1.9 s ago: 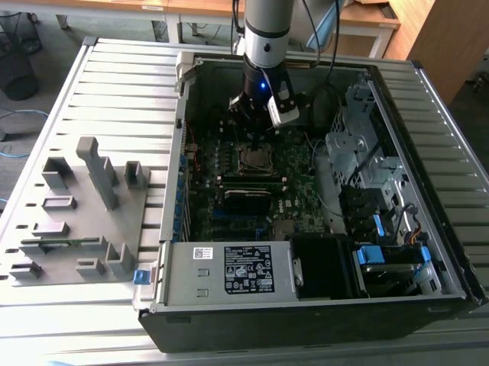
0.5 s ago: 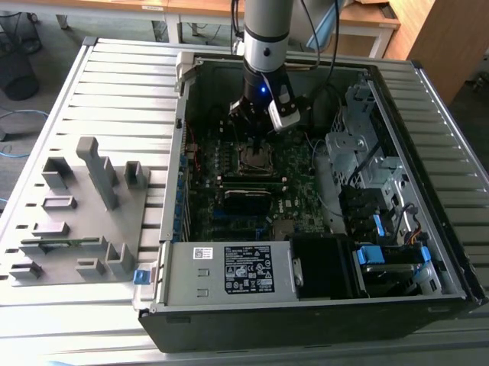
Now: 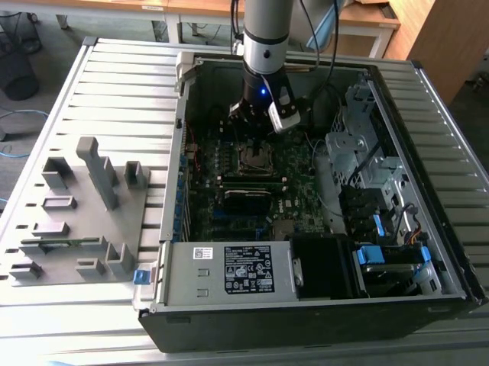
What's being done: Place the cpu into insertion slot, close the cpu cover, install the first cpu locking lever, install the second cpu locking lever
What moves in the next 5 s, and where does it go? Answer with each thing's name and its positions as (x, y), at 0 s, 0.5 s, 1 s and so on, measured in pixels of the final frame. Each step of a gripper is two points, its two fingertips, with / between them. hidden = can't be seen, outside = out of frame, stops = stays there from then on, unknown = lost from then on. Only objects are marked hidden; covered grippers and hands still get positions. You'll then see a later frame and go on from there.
gripper: (245, 158)/(245, 158) (243, 159)/(243, 159) (242, 159)/(242, 159) (241, 159)/(241, 159) (240, 159)/(240, 159) (240, 159)/(240, 159) (239, 159)/(239, 159) (239, 160)/(239, 160) (238, 160)/(238, 160) (235, 162)/(235, 162) (234, 163)/(234, 163)

